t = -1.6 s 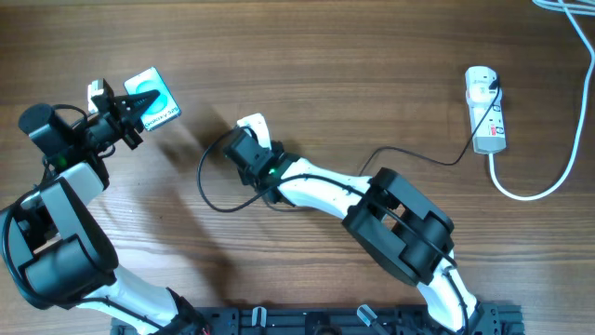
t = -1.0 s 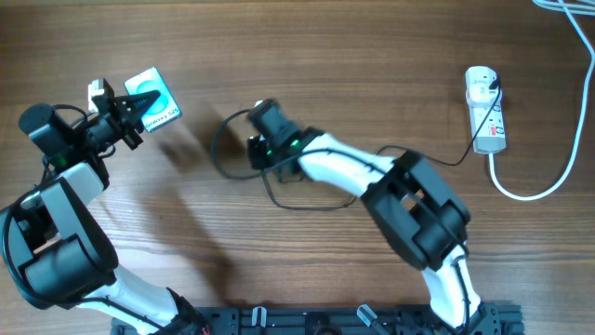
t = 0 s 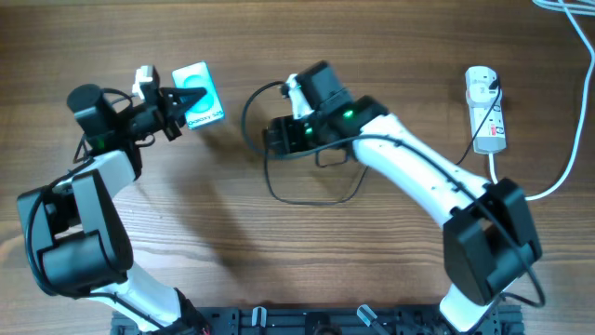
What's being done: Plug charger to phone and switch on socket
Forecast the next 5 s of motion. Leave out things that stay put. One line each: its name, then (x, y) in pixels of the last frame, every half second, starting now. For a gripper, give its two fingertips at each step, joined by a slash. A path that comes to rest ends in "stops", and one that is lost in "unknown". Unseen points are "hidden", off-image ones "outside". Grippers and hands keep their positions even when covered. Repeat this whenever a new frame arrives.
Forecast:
Galaxy phone with turquoise screen: (198, 95) (163, 98) (142, 100) (142, 100) (142, 100) (142, 100) (143, 101) (168, 100) (231, 99) (278, 101) (292, 102)
black charger cable: (372, 161) (372, 162) (372, 162) (372, 162) (372, 162) (372, 162) (371, 163) (373, 167) (382, 173) (387, 179) (386, 177)
robot's left gripper: (204, 94)/(204, 93) (156, 96)/(156, 96) (149, 98)/(149, 98) (149, 98)/(149, 98) (149, 98)/(149, 98) (150, 99)/(150, 98) (150, 99)/(150, 99) (172, 99)/(172, 99) (238, 96)/(238, 96) (292, 103)/(292, 103) (298, 101)/(298, 101)
robot's right gripper: (265, 141)/(294, 134) (249, 150)/(281, 136) (257, 142)/(281, 134) (266, 136)/(278, 132) (270, 138)/(277, 136) (270, 140)/(275, 139) (265, 144)/(266, 144) (252, 149)/(253, 149) (293, 155)/(293, 155) (306, 176)/(307, 176) (303, 167)/(303, 167)

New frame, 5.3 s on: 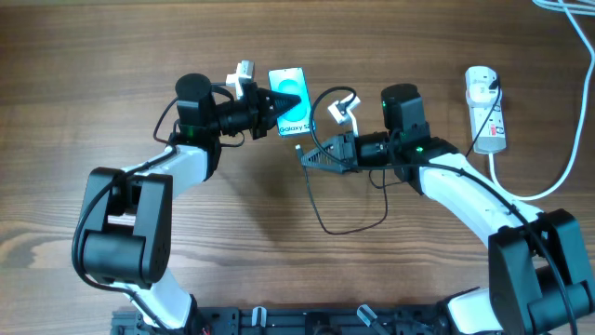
Galaxy phone with turquoise screen: (291, 101) (291, 101) (291, 101) (290, 101) (290, 100) (290, 100) (289, 95) (288, 90) (288, 85) (290, 89) (291, 90)
robot's left gripper: (298, 101)/(298, 101) (298, 101)/(298, 101) (298, 101)/(298, 101) (298, 100)/(298, 100) (298, 100)/(298, 100) (298, 100)/(298, 99) (302, 99)/(302, 99) (296, 90)/(296, 89) (295, 85)/(295, 84) (297, 89)/(297, 88) (297, 90)/(297, 90)
robot's right gripper: (303, 161)/(303, 161) (302, 154)/(302, 154) (302, 152)/(302, 152) (302, 150)/(302, 150) (302, 150)/(302, 150) (302, 149)/(302, 150) (301, 146)/(301, 146) (302, 154)/(302, 154) (301, 151)/(301, 151) stops

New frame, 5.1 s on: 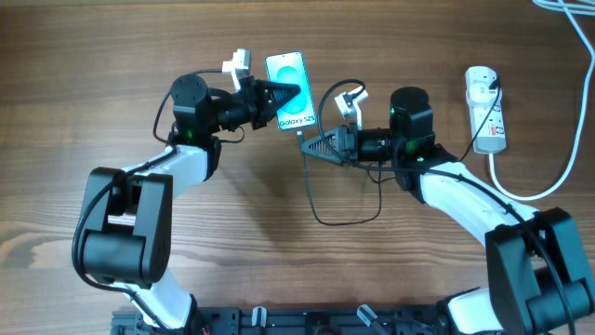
Galaxy phone with turquoise screen: (291, 90) (292, 91) (293, 92) (293, 92) (293, 92) (294, 93) (295, 95) (296, 97) stops
robot's left gripper: (297, 90)/(297, 90) (297, 90)/(297, 90) (300, 91)/(300, 91) (300, 91)/(300, 91) (301, 92)/(301, 92) (302, 92)/(302, 92) (303, 95)/(303, 95) (304, 98)/(304, 98) stops

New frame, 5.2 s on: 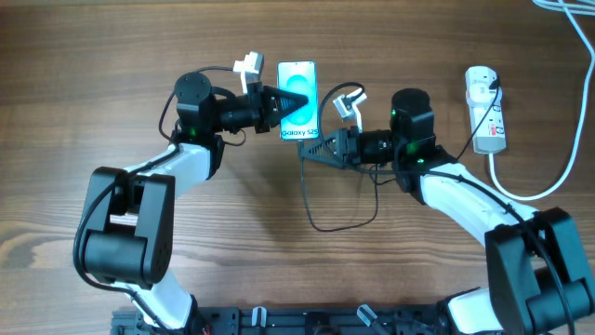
Galaxy phone with turquoise screen: (297, 100) (296, 118) (301, 121) (301, 125) (297, 135) stops
robot's left gripper: (306, 102)/(306, 102) (303, 115)/(303, 115) (307, 122)/(308, 122) (308, 128)/(308, 128) (297, 137)/(305, 130) (284, 138)/(306, 122) (266, 142)/(296, 121) (232, 154)/(264, 130) (223, 159)/(258, 135) stops
robot's right gripper: (303, 151)/(304, 152) (308, 156)/(315, 159) (316, 158)/(336, 153) (318, 156)/(340, 151) (318, 157)/(340, 151) (318, 158)/(340, 152) (323, 156)/(348, 154) (417, 86)/(451, 101) (488, 73)/(517, 102) (528, 96)/(529, 96) (515, 100)/(515, 101)

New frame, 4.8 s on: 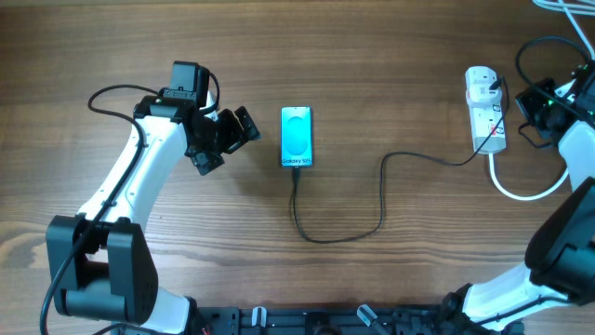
robot's left gripper: (223, 160)/(258, 135) (223, 158)/(258, 134) (223, 158)/(258, 134) (223, 158)/(258, 134) (222, 158)/(258, 134) (222, 162)/(257, 138) (222, 171)/(258, 151) (237, 169)/(281, 159) (213, 178)/(263, 177) stops
robot's right gripper: (525, 96)/(526, 97) (500, 107)/(500, 107) (499, 103)/(499, 103) (496, 105)/(496, 105) (491, 111)/(491, 112) (527, 115)/(528, 115) (542, 104)/(543, 104) (426, 147)/(443, 147) (398, 171)/(448, 165) stops

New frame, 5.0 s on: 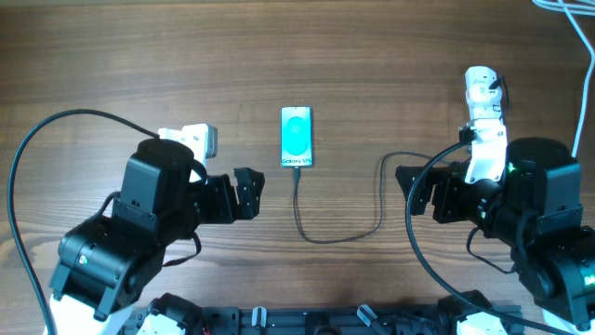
robot's left gripper: (210, 180)/(261, 178) (193, 182)/(245, 179) (121, 241)/(175, 228) (129, 201)/(176, 187) (141, 184)/(182, 170) (152, 184)/(186, 169) stops
robot's right gripper: (399, 171)/(449, 166) (399, 171)/(449, 166) (399, 171)/(449, 166) (399, 171)/(450, 166) (399, 171)/(449, 166) (399, 171)/(450, 166) (399, 171)/(450, 166) (399, 171)/(450, 166) (405, 155)/(457, 151) (396, 164)/(441, 158) (404, 172)/(447, 160)

